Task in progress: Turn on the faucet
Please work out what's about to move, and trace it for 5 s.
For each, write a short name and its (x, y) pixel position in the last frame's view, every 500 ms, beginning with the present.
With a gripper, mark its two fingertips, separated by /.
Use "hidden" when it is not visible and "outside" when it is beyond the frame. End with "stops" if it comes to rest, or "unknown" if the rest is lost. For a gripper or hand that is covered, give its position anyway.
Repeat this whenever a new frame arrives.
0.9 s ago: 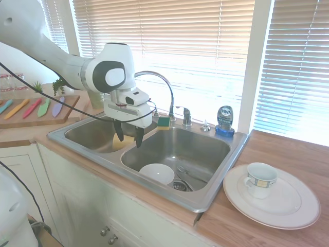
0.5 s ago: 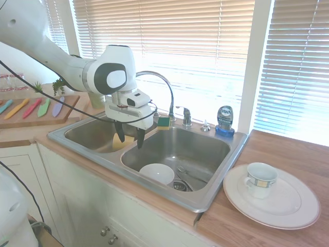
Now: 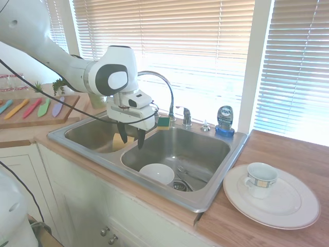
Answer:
gripper: (142, 149)/(127, 142) (140, 149)/(131, 145) (138, 146)/(136, 145) (156, 133)/(156, 133) (168, 125)/(168, 125) (172, 123)/(172, 123) (180, 115)/(180, 115) (179, 109)/(179, 109) (183, 104)/(183, 104) (185, 98)/(185, 98) (182, 108)/(182, 108)

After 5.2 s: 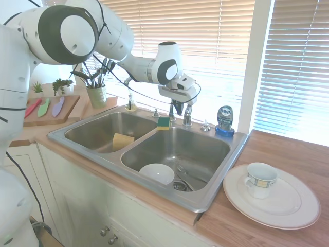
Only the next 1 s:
gripper: (182, 115)/(182, 115) (175, 121)/(175, 121) (153, 135)/(153, 135)

